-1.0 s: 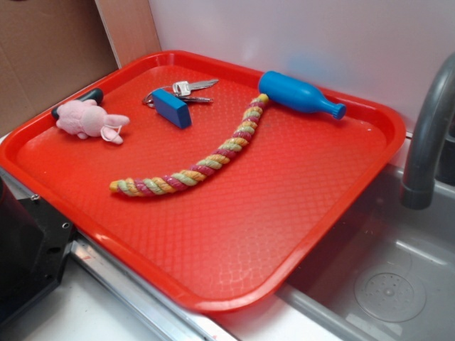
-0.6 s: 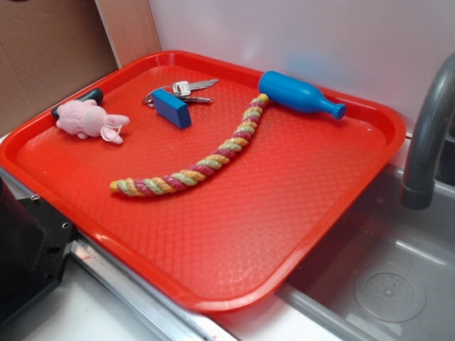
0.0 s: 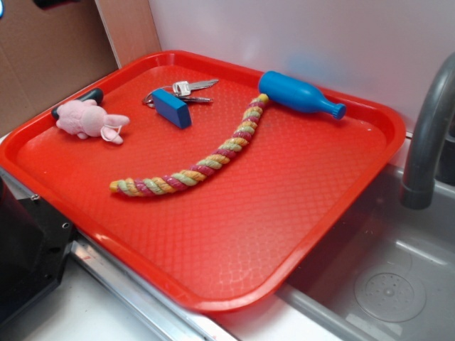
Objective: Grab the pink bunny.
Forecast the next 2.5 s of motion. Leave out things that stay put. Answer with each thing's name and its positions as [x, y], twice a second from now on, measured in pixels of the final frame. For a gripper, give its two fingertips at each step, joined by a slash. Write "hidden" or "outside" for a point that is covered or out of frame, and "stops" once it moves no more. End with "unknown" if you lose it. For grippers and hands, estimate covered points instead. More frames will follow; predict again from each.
pink plush bunny: [90, 120] [90, 120] [90, 120] [91, 121] [98, 117] [106, 113]
robot's right gripper: [2, 5]/outside [39, 44]/[97, 14] [62, 77]/[102, 45] [67, 103]/[106, 77] [89, 124]/[122, 105] [94, 107]/[119, 94]

